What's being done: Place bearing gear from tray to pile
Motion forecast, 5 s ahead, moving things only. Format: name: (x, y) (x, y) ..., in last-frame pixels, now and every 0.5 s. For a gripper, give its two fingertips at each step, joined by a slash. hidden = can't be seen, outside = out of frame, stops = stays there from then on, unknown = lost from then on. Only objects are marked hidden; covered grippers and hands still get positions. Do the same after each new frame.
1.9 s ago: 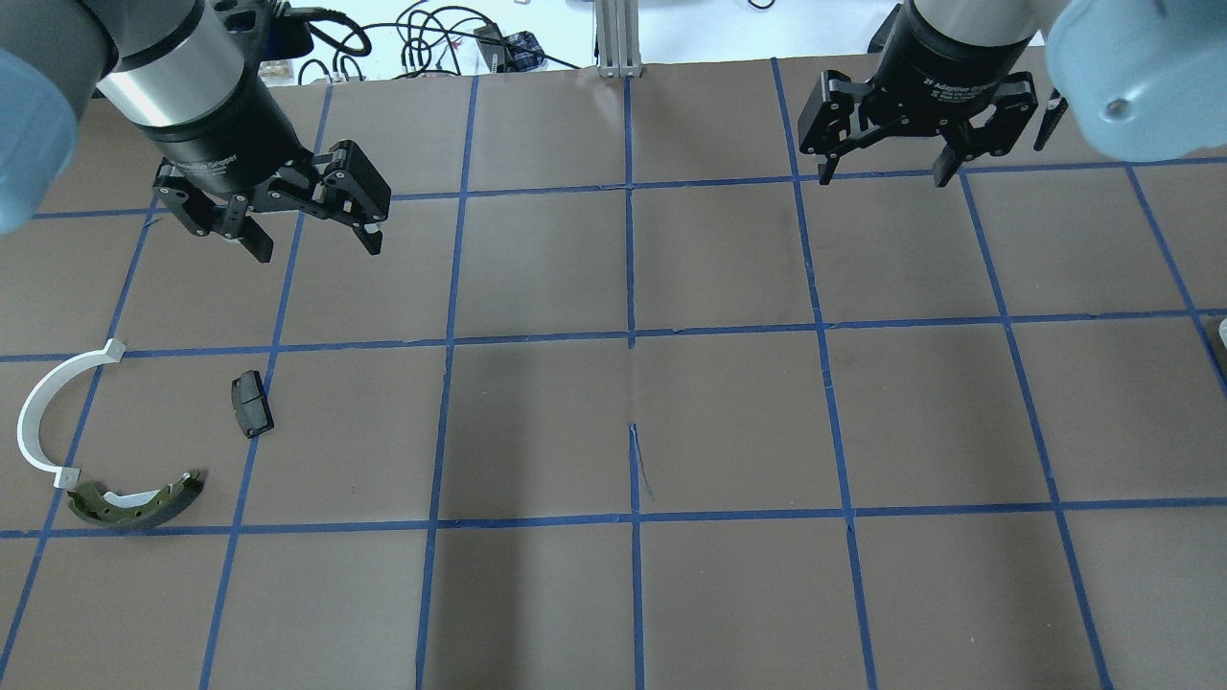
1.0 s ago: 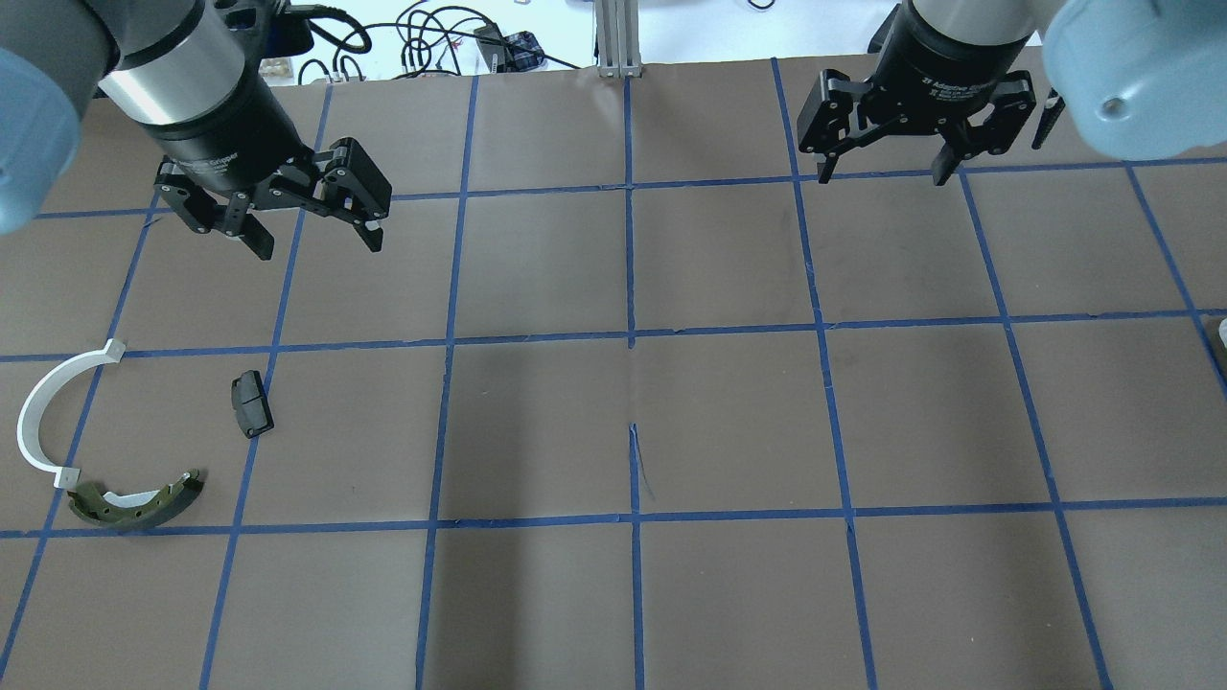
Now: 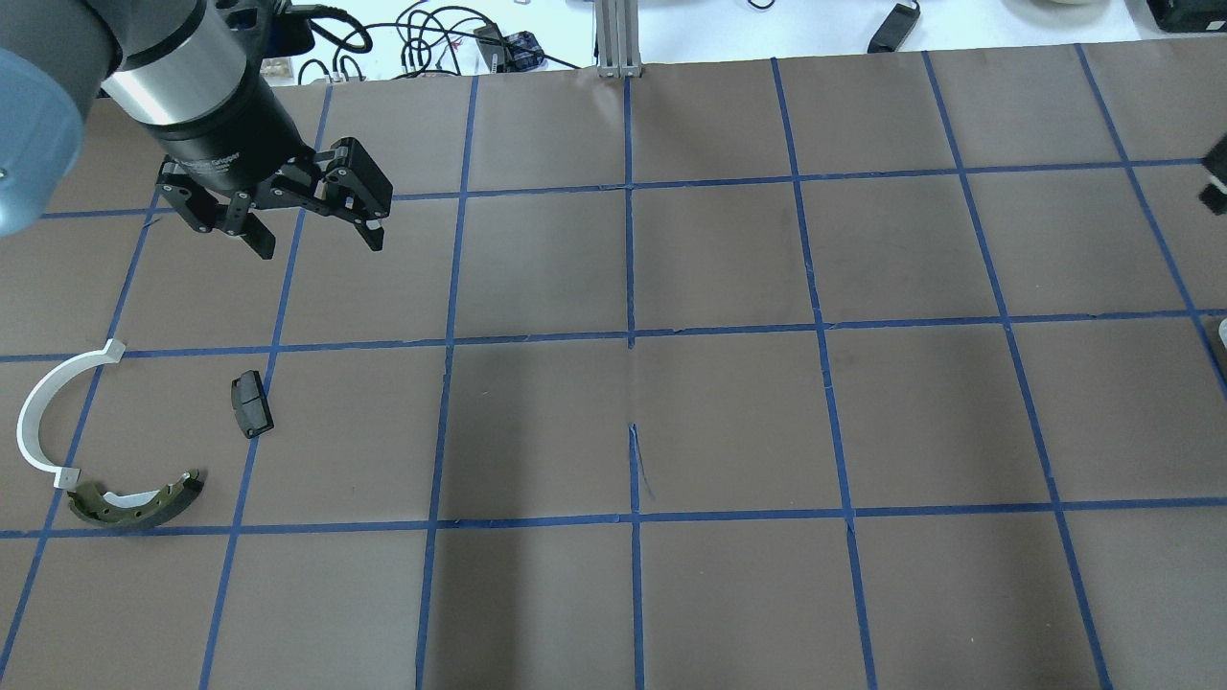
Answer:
robot's right gripper: (1219, 203)/outside outside outside outside outside outside outside outside outside outside (1036, 319)/(1057, 313)

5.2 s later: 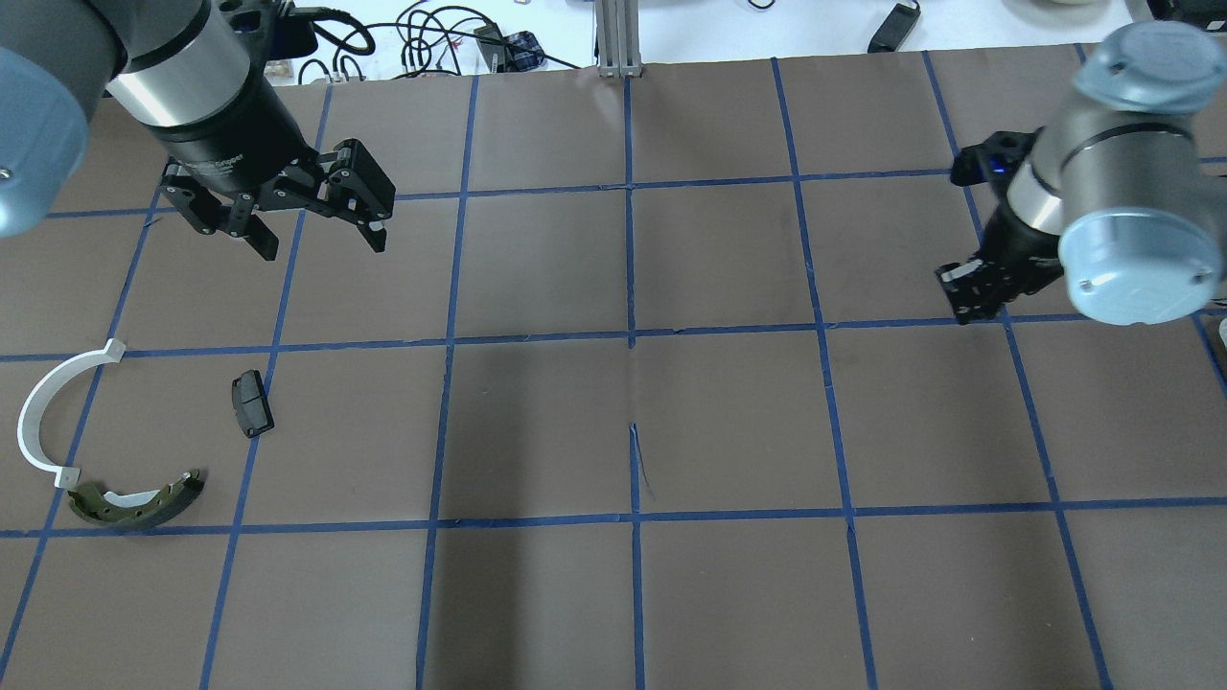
small black bearing gear: (970, 318) (752, 316) (654, 324) (625, 348) (621, 355) (621, 355) (621, 355) (621, 355) (621, 355) (621, 355) (608, 348)
robot's left gripper: (283, 250)/(381, 241) (282, 250)/(381, 241) (283, 250)/(381, 241) (285, 249)/(383, 241) (383, 234)/(474, 226) (535, 277)/(613, 267) (599, 330)/(669, 323) (601, 347)/(668, 343) (594, 353)/(658, 349) (593, 354)/(650, 351) (611, 355)/(628, 354)
robot's right gripper: (960, 316)/(982, 311) (743, 311)/(764, 312) (632, 320)/(653, 324) (645, 311)/(697, 316) (836, 258)/(918, 252) (1105, 263)/(1192, 249) outside outside outside outside outside

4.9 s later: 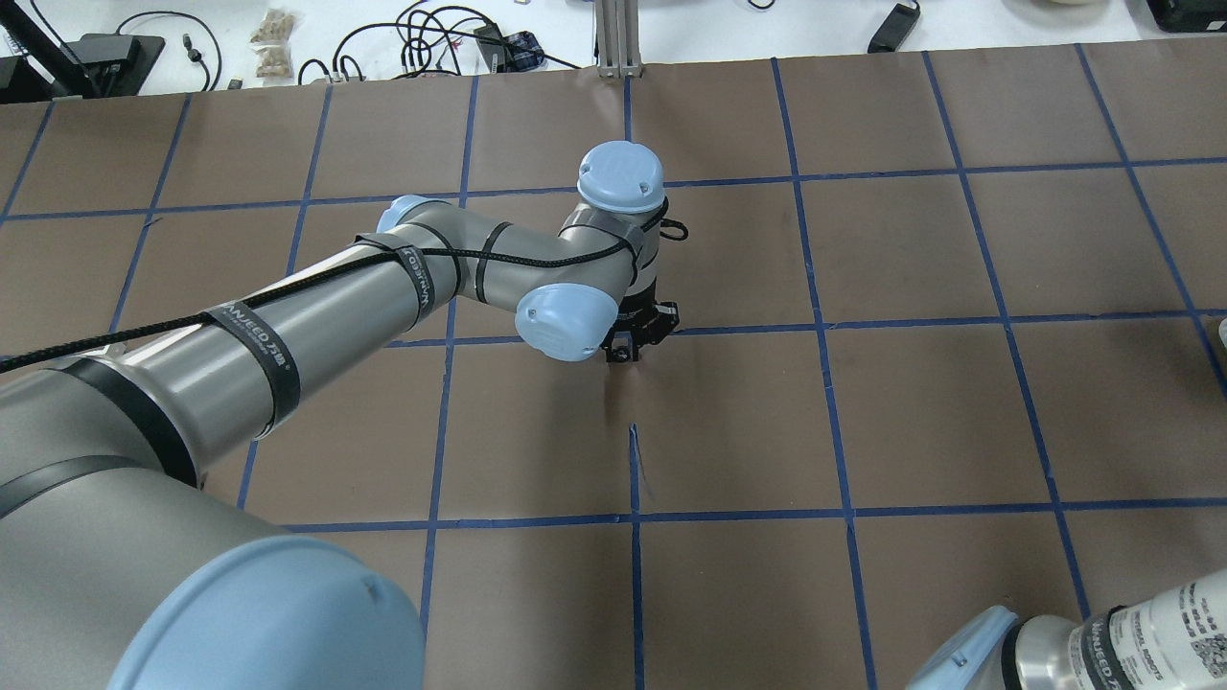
small black bearing gear: (621, 355) (554, 321) (388, 309) (232, 341) (168, 375) (175, 382) (176, 383) (176, 383) (176, 383) hidden hidden
small black bearing gear: hidden hidden (982, 335) (792, 335) (662, 346) (641, 352) (630, 356) stops
robot's left gripper: (610, 355)/(633, 353) (554, 322)/(571, 321) (387, 303)/(406, 303) (219, 336)/(236, 337) (160, 375)/(176, 377) (128, 349)/(184, 358) (198, 285)/(266, 296) (317, 278)/(387, 287) (438, 303)/(507, 305) (539, 332)/(607, 329) (594, 347)/(660, 341)
robot's right gripper: outside outside (1023, 332)/(1043, 330) (772, 327)/(791, 330) (649, 342)/(666, 347) (629, 344)/(656, 354) (651, 281)/(719, 306) (798, 214)/(883, 235) (891, 144)/(1000, 154) (882, 147)/(994, 155) (862, 154)/(972, 160)

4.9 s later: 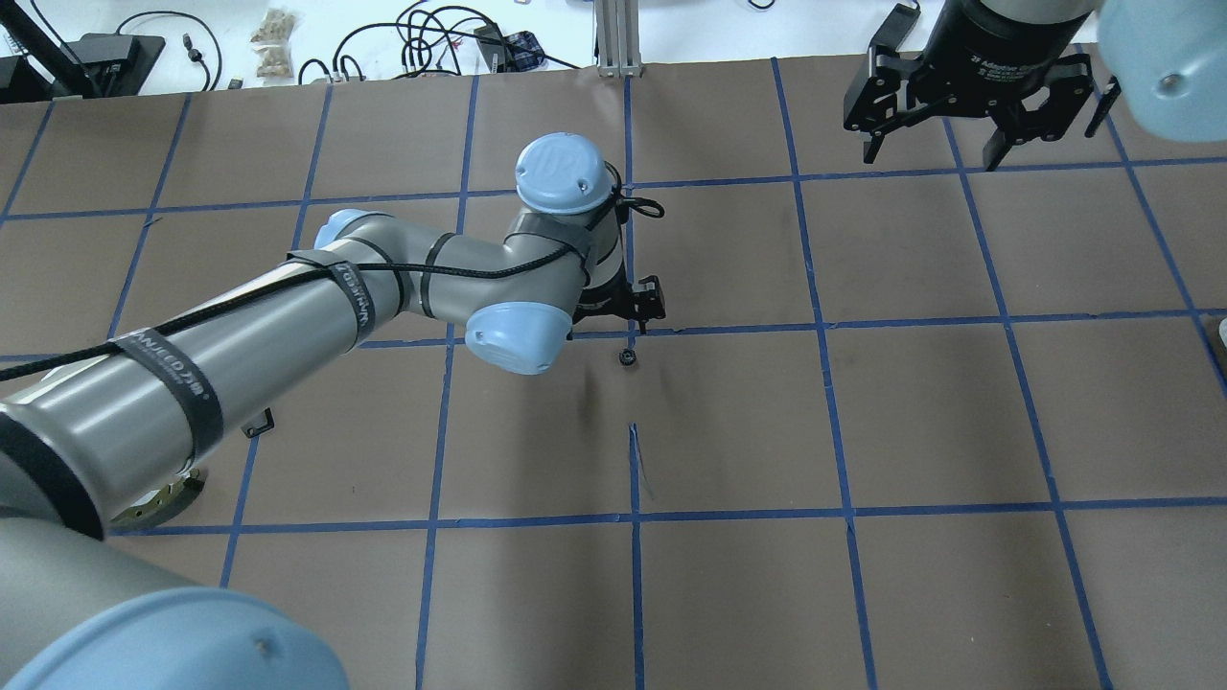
small black bearing gear: (627, 357) (627, 357) (627, 357) (532, 345) (417, 331) (322, 329) (261, 347) (200, 365) (189, 376) stops
robot's left gripper: (589, 340)/(655, 334) (604, 358)/(666, 353) (621, 357)/(643, 355) (583, 333)/(601, 331) (395, 313)/(413, 314) (247, 342)/(265, 344) (201, 357)/(218, 359) (195, 360)/(210, 363) (180, 371)/(196, 374) (167, 366)/(204, 372) (185, 311)/(251, 322)

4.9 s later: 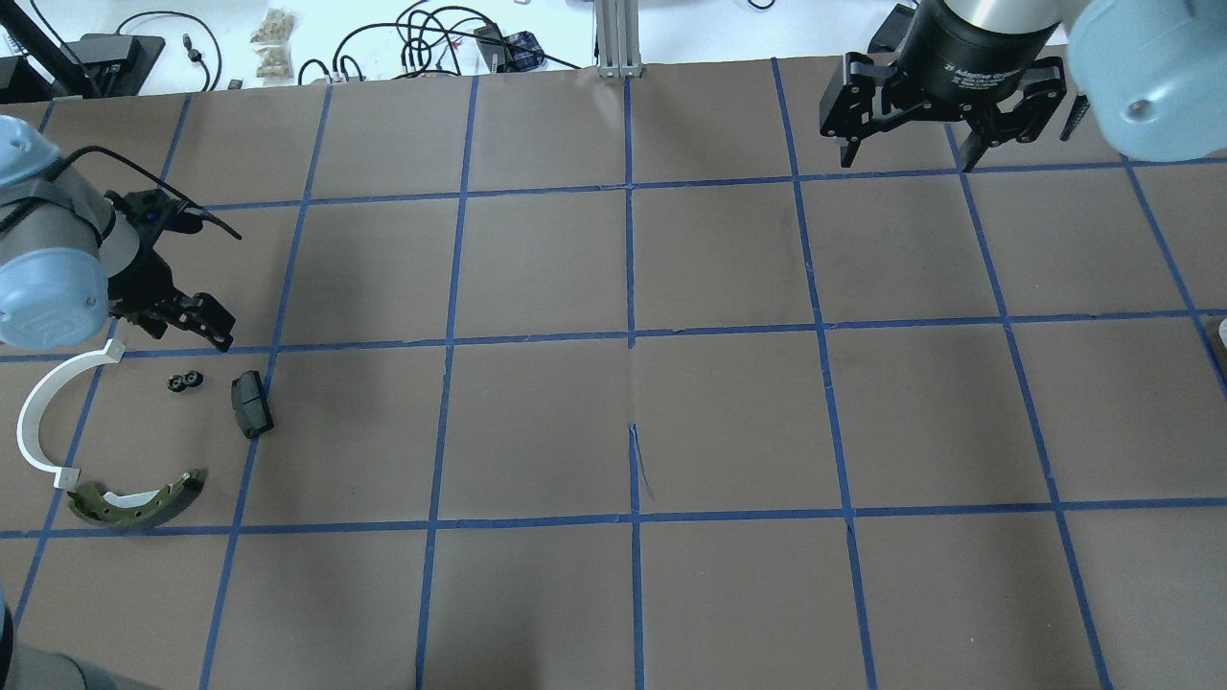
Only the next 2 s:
robot's left gripper: (170, 327)/(233, 338) (278, 256)/(359, 264) (285, 223)/(383, 223) (260, 224)/(363, 221) (240, 232)/(343, 227)

